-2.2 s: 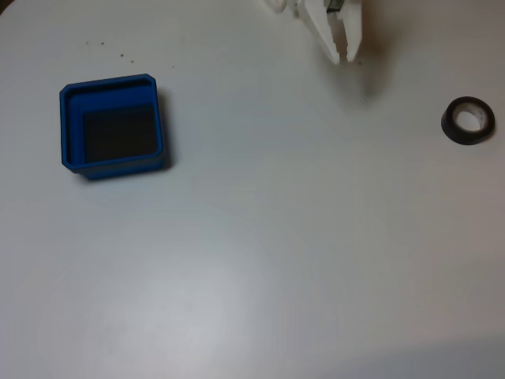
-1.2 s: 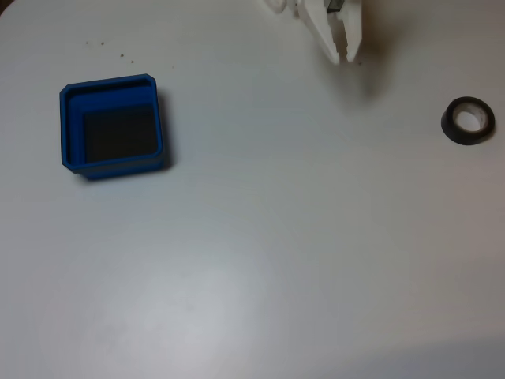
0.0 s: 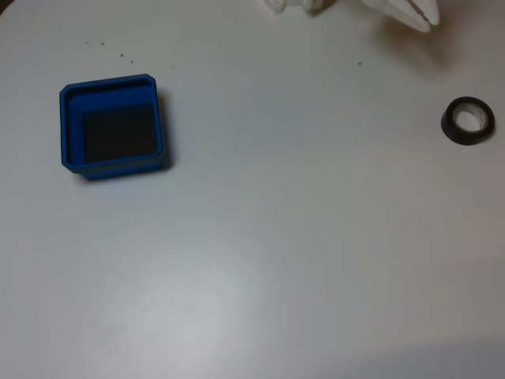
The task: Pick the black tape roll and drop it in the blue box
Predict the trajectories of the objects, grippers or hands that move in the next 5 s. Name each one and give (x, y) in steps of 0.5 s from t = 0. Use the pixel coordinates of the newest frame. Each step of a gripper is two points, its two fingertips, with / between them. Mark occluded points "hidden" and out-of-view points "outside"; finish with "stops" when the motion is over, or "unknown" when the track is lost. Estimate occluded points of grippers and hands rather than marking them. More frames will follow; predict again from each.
white robot gripper: (428, 31)/(437, 24) (425, 46)/(434, 39) (422, 61)/(431, 54) (425, 74)/(433, 66) (435, 86)/(441, 79) (446, 105)/(458, 96) (438, 114)/(458, 105) (434, 117)/(458, 109) (427, 121)/(456, 113) (427, 124)/(456, 116) (430, 129)/(458, 120)

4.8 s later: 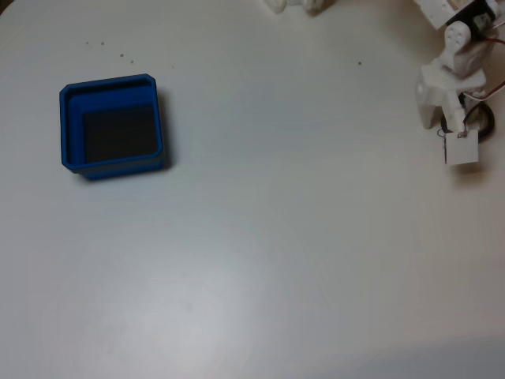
black tape roll: (468, 120) (468, 120) (468, 120) (464, 122) (453, 126) (426, 133) (312, 157) (196, 136) (145, 115) (112, 108) (115, 117)
white robot gripper: (428, 128)/(456, 119) (433, 130)/(461, 120) (436, 131)/(459, 122) (436, 131)/(452, 125) (425, 133)/(440, 127) (399, 137)/(411, 132) (286, 149)/(301, 153) (178, 119)/(188, 130) (131, 95)/(138, 108) (106, 87)/(108, 100) (111, 95)/(112, 108)

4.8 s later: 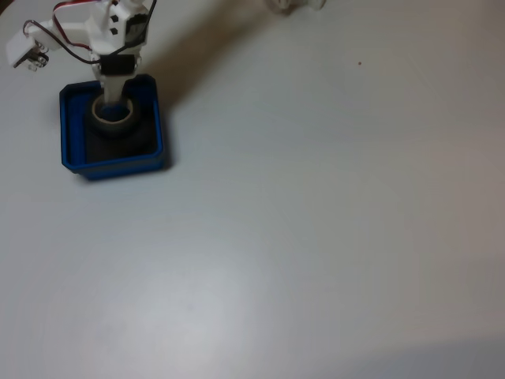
black tape roll: (114, 114) (116, 120) (119, 125) (123, 132) (125, 135) stops
white robot gripper: (110, 92)/(111, 106) (112, 99)/(114, 112) (116, 105)/(117, 119) (120, 113)/(121, 126) (121, 116)/(123, 129) (122, 118)/(124, 131) (123, 120)/(126, 134) (116, 113)/(118, 129) (99, 96)/(97, 113) (121, 103)/(120, 117) (168, 126)/(173, 135)

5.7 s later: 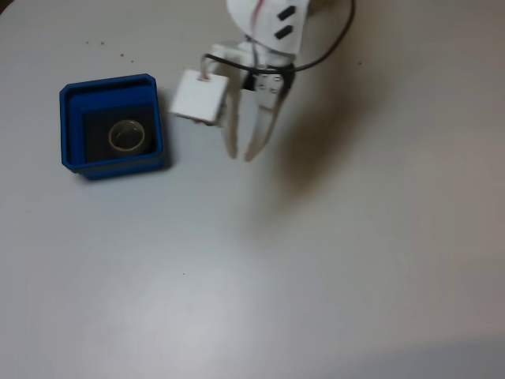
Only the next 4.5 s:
white robot gripper: (234, 158)/(247, 160) (281, 145)/(294, 146) (329, 132)/(342, 132) (331, 82)/(353, 73) (322, 57)/(340, 47) (313, 52)/(329, 43) (311, 58)/(323, 51) (312, 62)/(324, 58) (319, 62)/(331, 60) (325, 62)/(337, 61)

